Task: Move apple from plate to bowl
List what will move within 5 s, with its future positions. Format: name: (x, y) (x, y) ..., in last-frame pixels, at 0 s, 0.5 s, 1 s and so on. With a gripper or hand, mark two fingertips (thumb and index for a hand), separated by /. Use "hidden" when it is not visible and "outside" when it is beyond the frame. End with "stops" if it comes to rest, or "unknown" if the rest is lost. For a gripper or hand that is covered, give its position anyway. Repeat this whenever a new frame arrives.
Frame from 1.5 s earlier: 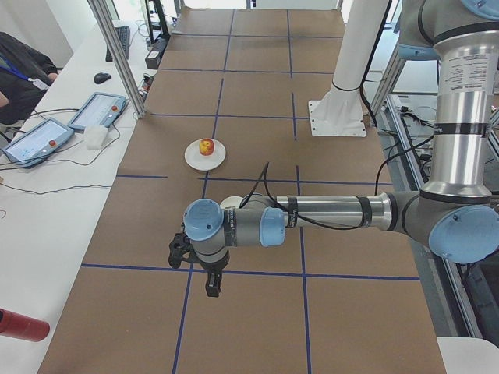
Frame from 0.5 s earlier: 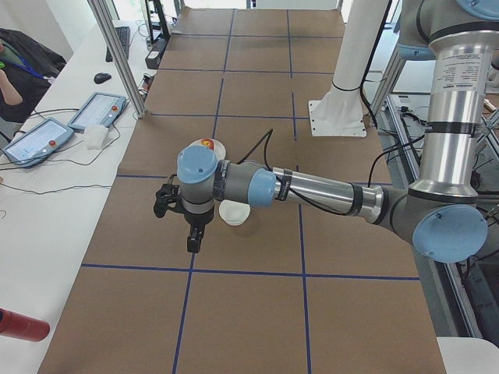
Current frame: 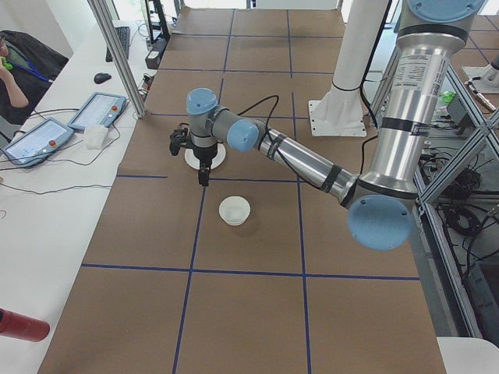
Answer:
person's hand: (4, 58)/(5, 62) (13, 59)/(15, 63) (22, 61)/(25, 65) (30, 62)/(34, 66) (33, 63)/(37, 67) (37, 64)/(41, 68) stops
robot's left gripper: (205, 185)/(209, 165) (205, 152)/(207, 136) (195, 146)/(196, 131) (199, 147)/(199, 133) (197, 151)/(197, 137) (197, 152)/(198, 138) (202, 154)/(203, 140) (209, 153)/(210, 139) (210, 154)/(211, 140) (210, 155)/(210, 141) (208, 154)/(209, 143)

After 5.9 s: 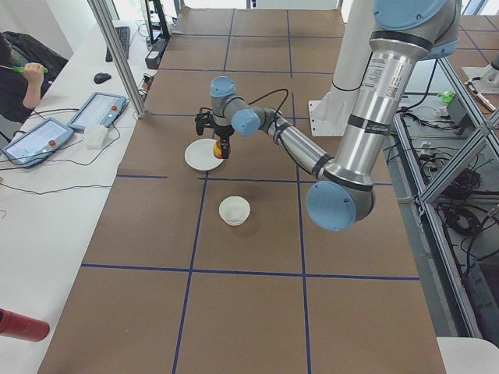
red-yellow apple: (221, 150) (226, 170) (232, 191) (237, 206) (239, 208) (241, 210) stops
robot's left gripper: (226, 159)/(226, 147) (241, 192)/(241, 179) (240, 209)/(241, 195) (240, 214)/(241, 201) (239, 216)/(241, 198) (223, 207)/(228, 188) (188, 205)/(201, 187) (187, 257)/(200, 231) (209, 285)/(216, 256) (216, 290)/(222, 260) (218, 292)/(224, 262)

